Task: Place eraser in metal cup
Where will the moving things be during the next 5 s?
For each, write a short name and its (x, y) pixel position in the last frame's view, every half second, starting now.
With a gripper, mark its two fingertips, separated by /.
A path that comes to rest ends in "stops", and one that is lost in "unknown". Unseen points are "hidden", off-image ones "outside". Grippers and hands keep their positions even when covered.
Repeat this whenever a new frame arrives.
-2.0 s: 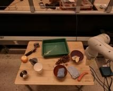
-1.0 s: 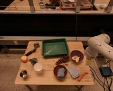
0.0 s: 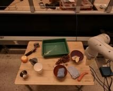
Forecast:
robot's right gripper: (87, 64)/(84, 54) (86, 64)/(84, 53) (76, 58)/(75, 48) (69, 56)/(69, 46) (69, 56)/(68, 46) (60, 56)/(59, 46) (49, 57)/(47, 46) (42, 61)/(40, 50) (37, 63)/(35, 52) (33, 65)/(31, 55) (32, 64)/(32, 54)

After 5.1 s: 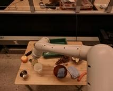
dark grey eraser: (33, 62) (33, 62) (32, 62) (32, 61) (32, 57) (32, 54) (32, 59) (30, 64) (24, 68) (22, 70) (21, 71)
robot's right gripper: (32, 64)/(32, 54) (32, 64)/(32, 54) (31, 64)/(31, 57) (31, 61)/(31, 60) (31, 55)/(31, 54) (34, 50)/(34, 49) (36, 55)/(35, 54) (32, 61)/(31, 60) (25, 65)/(25, 65) (22, 67)/(22, 66) (21, 68)/(21, 67)

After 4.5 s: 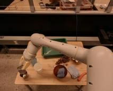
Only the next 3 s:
dark grey eraser: (22, 70) (21, 71) (21, 73) (21, 73) (21, 73) (22, 72) (22, 73)
robot's right gripper: (22, 67)/(22, 66) (21, 68)/(21, 67) (21, 69)/(21, 69) (20, 71)/(20, 71) (20, 70)/(20, 69) (22, 70)/(20, 67) (24, 75)/(19, 65)

